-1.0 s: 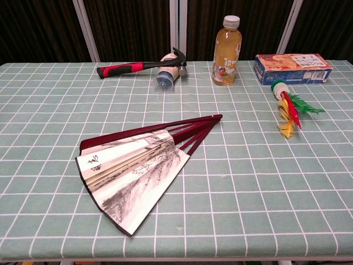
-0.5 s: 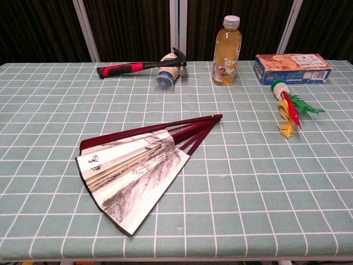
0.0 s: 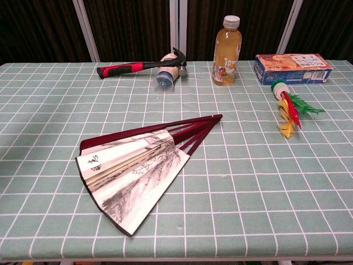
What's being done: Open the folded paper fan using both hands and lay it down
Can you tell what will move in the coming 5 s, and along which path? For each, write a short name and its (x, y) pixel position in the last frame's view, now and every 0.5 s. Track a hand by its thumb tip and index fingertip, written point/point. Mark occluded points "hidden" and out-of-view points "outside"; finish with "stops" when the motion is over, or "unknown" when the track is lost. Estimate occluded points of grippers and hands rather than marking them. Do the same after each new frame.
paper folding fan: (139, 166) (139, 166) (139, 166) (139, 166) (139, 166) (138, 166) (133, 169) (115, 149) (97, 61) (125, 36) (132, 24)
left robot hand: outside (107, 98)/(126, 76) (133, 119)/(149, 100) (143, 135)/(157, 116) (147, 142)/(161, 123) (147, 139)/(158, 123) (143, 138)/(147, 125) (137, 111)/(138, 99) (121, 19)/(120, 4) outside outside
right robot hand: outside outside outside outside outside outside outside outside outside (311, 62)/(281, 27) (248, 38)/(233, 10)

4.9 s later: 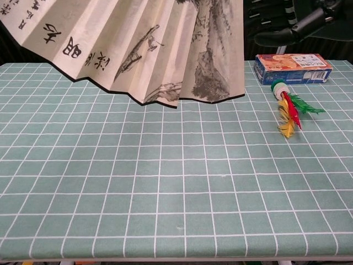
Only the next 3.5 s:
paper folding fan: (132, 25) (133, 22) (144, 20) (162, 33) (188, 59) (183, 93) (170, 120) (164, 135)
left robot hand: outside outside outside (87, 41)/(81, 21) (97, 81)/(92, 68) (93, 110)/(98, 96) (88, 145)/(119, 101) (91, 155)/(130, 94)
right robot hand: (256, 39)/(237, 11) (228, 30)/(225, 7) (240, 7)/(240, 1) (281, 2)/(278, 0) (299, 28)/(284, 19) (300, 73)/(278, 52) (301, 110)/(278, 69) (325, 119)/(304, 59)

